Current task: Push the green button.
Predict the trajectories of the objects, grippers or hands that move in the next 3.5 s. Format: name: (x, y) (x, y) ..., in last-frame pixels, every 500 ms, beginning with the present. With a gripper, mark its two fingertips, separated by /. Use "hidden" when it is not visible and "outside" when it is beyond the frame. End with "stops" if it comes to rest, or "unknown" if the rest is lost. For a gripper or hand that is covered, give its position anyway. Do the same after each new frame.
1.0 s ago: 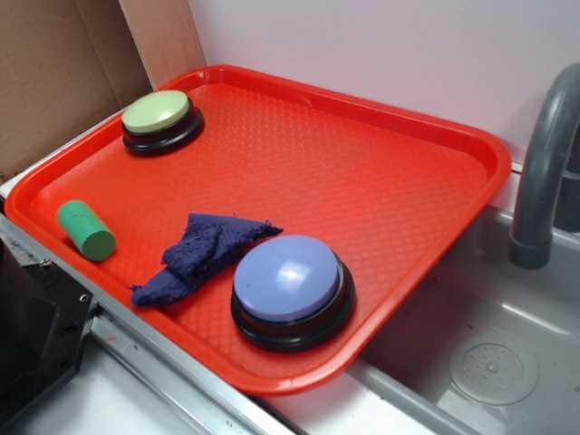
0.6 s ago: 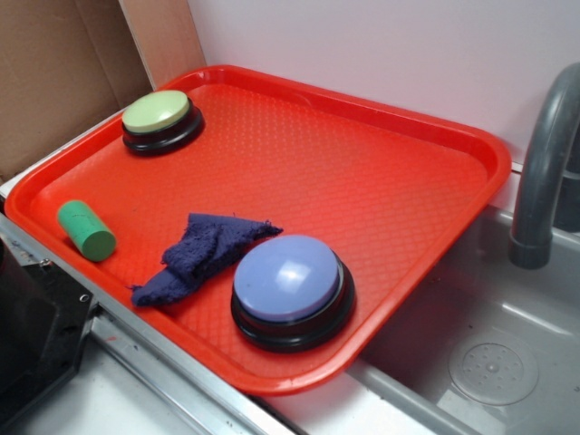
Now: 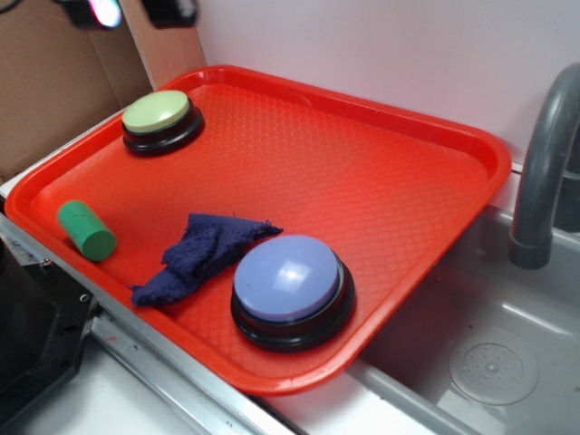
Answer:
robot's right gripper: (126, 37)/(188, 34) (157, 88)/(212, 84) (138, 93)/(190, 96) (158, 104)/(208, 107) (127, 75)/(181, 77) (105, 33)/(160, 37) (100, 22)/(156, 27) (95, 20)/(153, 28)

